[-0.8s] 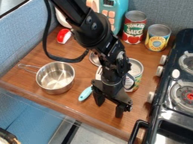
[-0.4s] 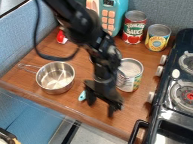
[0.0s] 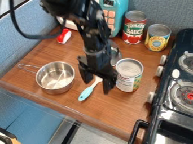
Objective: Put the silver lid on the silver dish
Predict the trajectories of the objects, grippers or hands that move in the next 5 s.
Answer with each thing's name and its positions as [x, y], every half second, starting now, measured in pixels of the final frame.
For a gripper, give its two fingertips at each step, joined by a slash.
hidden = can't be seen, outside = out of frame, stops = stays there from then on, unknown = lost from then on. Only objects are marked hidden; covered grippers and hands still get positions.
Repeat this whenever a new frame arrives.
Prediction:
silver lid: [105, 56] [105, 56] [105, 56] [105, 56] [105, 56] [105, 56] [103, 51] [93, 45] [67, 65] [52, 76] [54, 75]
black robot gripper: [87, 83]/[106, 93] [91, 62]/[109, 70] [93, 50]/[109, 57] [93, 52]/[108, 58] [96, 53]/[112, 60] [100, 56]/[109, 60] [100, 53]/[105, 54] [90, 47]/[95, 48] [65, 66]/[70, 68] [48, 77]/[54, 78] [51, 75]/[57, 76]

